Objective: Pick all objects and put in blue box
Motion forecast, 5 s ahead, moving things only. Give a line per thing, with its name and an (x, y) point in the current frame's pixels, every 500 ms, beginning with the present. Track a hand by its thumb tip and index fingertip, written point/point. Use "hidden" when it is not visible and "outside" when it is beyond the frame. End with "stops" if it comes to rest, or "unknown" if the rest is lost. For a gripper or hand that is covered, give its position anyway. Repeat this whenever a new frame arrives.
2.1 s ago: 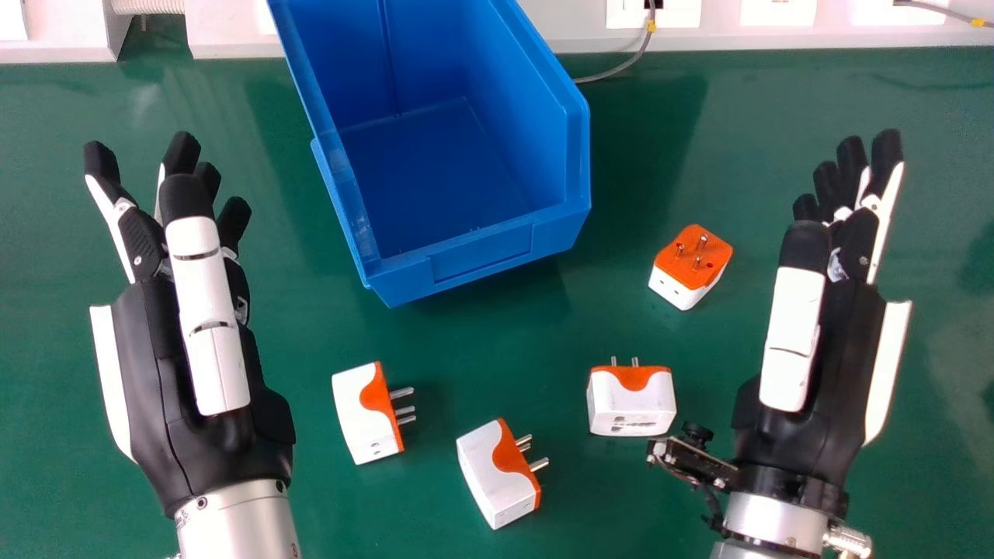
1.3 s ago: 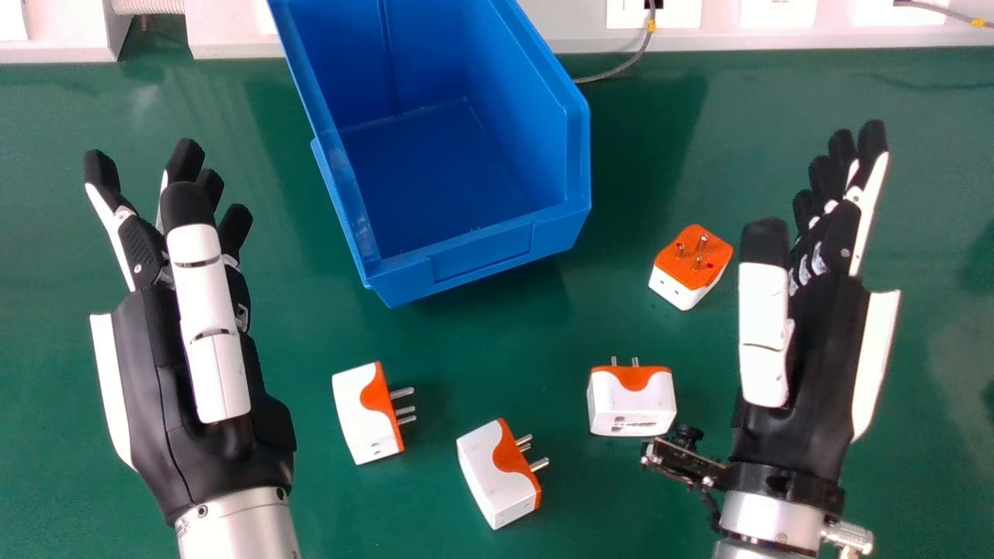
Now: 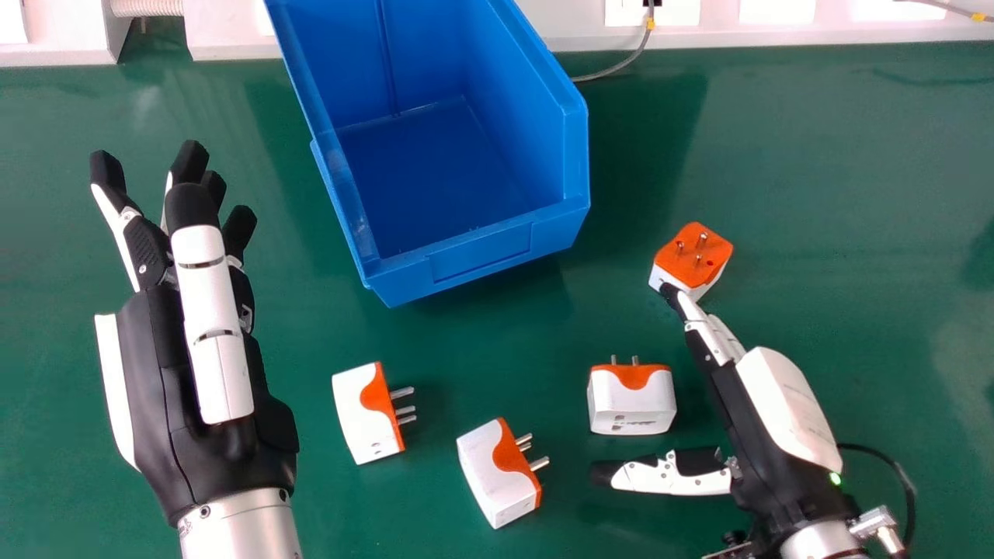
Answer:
white and orange plug adapter: (631, 399) (629, 395) (625, 392) (635, 339) (543, 225) (458, 168) (445, 136) (449, 109) stops
left robot hand: (189, 191)/(102, 158) (186, 170)/(97, 136) (185, 170)/(94, 136) (187, 174)/(96, 140) (191, 166)/(97, 132) (193, 158)/(101, 123) (195, 157)/(106, 120) (196, 166)/(108, 128) (197, 182)/(111, 146) (197, 180)/(115, 145) (194, 158)/(107, 122)
right robot hand: (598, 472)/(665, 289) (604, 427)/(635, 322) (590, 422)/(613, 349) (591, 370)/(629, 290) (502, 267)/(528, 173) (426, 220)/(431, 127) (416, 206)/(414, 122) (464, 210)/(485, 124) (581, 238)/(645, 147) (679, 285)/(755, 188) (643, 324)/(746, 153)

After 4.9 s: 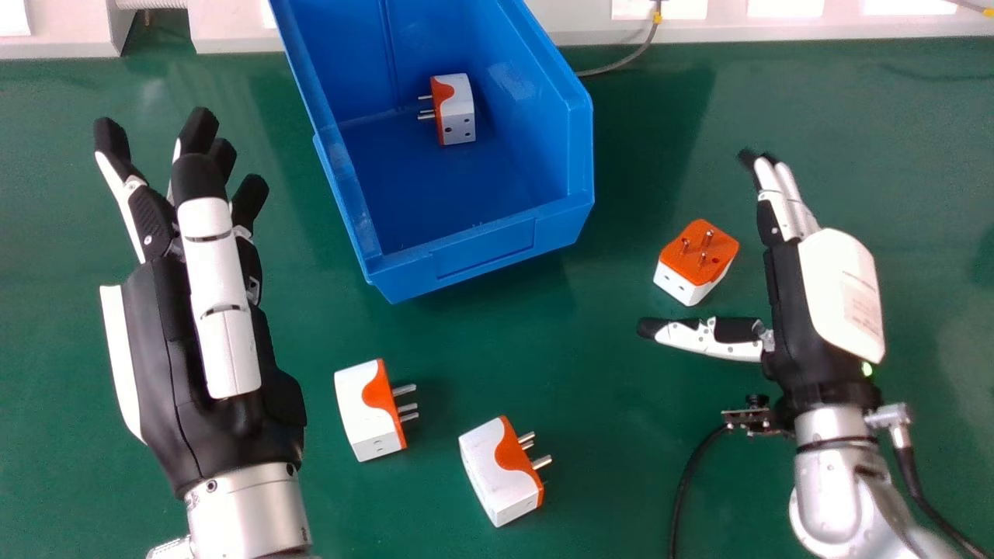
white and orange plug adapter: (691, 266) (691, 266) (691, 266) (676, 276) (669, 275) (668, 273) (666, 271) (665, 269) (662, 283) (659, 284) (652, 242)
right robot hand: (645, 328)/(745, 157) (638, 307)/(749, 138) (669, 329)/(719, 200) (674, 307)/(708, 244) (673, 304)/(707, 247) (656, 319)/(693, 223) (640, 333)/(680, 198) (624, 348)/(666, 174) (626, 327)/(643, 239) (623, 319)/(638, 248) (612, 275)/(635, 200)

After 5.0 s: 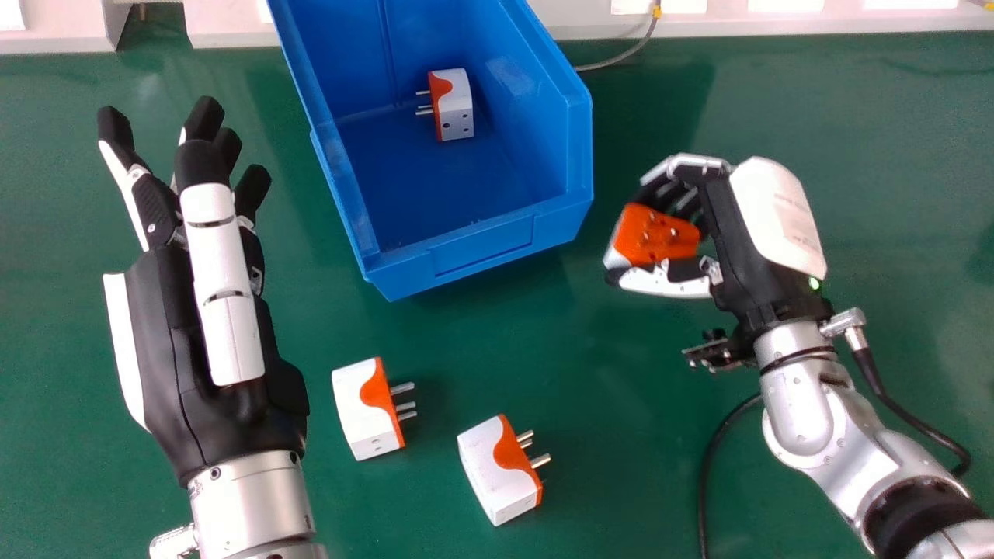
white and orange plug adapter: (652, 242) (640, 87) (477, 76) (480, 158) (460, 172) (431, 137) (429, 148) stops
white and orange plug adapter: (500, 472) (500, 472) (500, 472) (500, 472) (500, 472) (500, 472) (500, 472) (500, 472) (500, 472) (511, 458) (531, 400)
right robot hand: (612, 275)/(635, 200) (578, 140)/(618, 22) (433, 132)/(438, 22) (449, 199)/(440, 93) (417, 197)/(427, 16) (392, 220)/(483, 31) (470, 425)/(532, 188) (457, 540)/(487, 328) (471, 516)/(485, 351) (489, 511)/(494, 386) (503, 461)/(513, 346)

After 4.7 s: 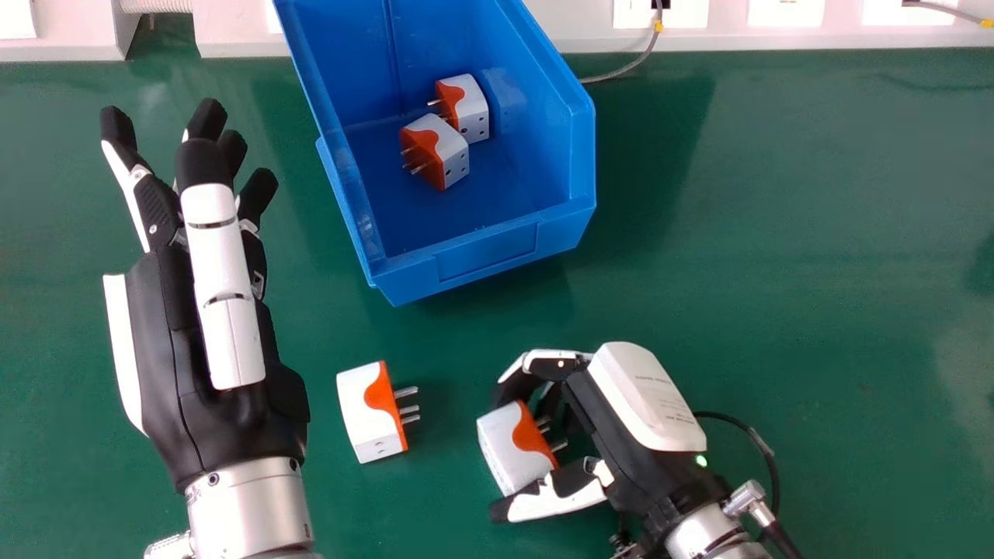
white and orange plug adapter: (429, 151) (429, 151) (429, 151) (429, 147) (429, 144) (429, 140) (399, 116) (392, 115) stops
white and orange plug adapter: (517, 450) (540, 366) (562, 281) (540, 232) (507, 193) (474, 154) (466, 152) (463, 156) (461, 160) stops
right robot hand: (497, 511)/(499, 401) (508, 428)/(523, 310) (518, 344)/(548, 220) (499, 294)/(523, 174) (472, 252)/(486, 140) (446, 210)/(449, 106) (393, 166)/(502, 18) (396, 292)/(488, 111) (414, 460)/(457, 249) (404, 514)/(419, 303) (377, 492)/(378, 300)

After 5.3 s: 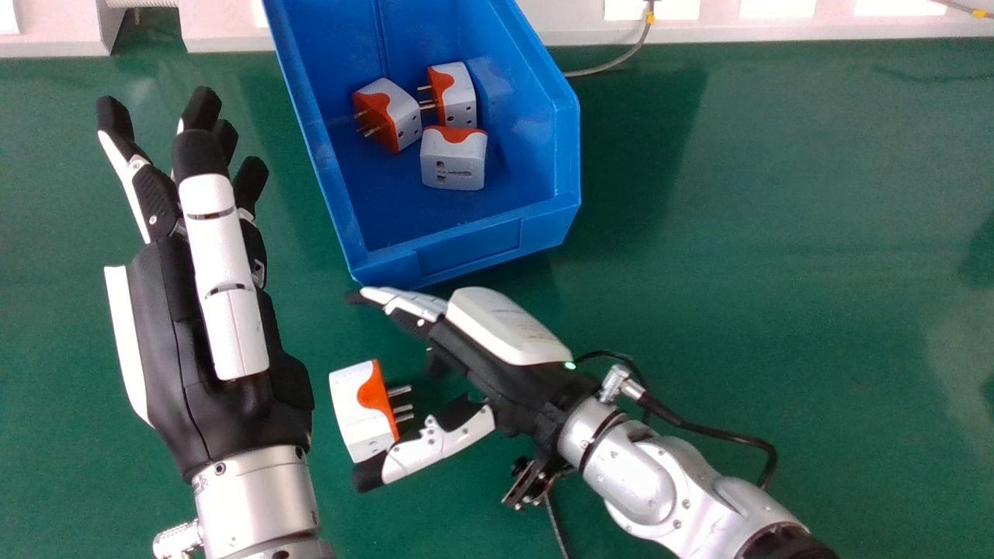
white and orange plug adapter: (370, 411) (365, 413) (365, 418) (379, 432) (391, 400) (453, 235) (514, 70) (452, 148) (449, 182) (396, 179) (388, 186)
left robot hand: (196, 137)/(110, 104) (198, 136)/(113, 102) (200, 135)/(115, 101) (199, 137)/(113, 103) (201, 137)/(114, 103) (205, 133)/(117, 101) (210, 129)/(120, 98) (199, 126)/(115, 88) (203, 126)/(118, 87) (207, 143)/(122, 106) (213, 166)/(127, 134)
right robot hand: (360, 478)/(353, 298) (364, 506)/(326, 340) (363, 523)/(308, 381) (351, 505)/(323, 409) (359, 474)/(344, 380) (404, 304)/(409, 193) (449, 135)/(474, 6) (405, 208)/(402, 107) (384, 200)/(387, 19) (410, 168)/(512, 27) (641, 238)/(685, 137)

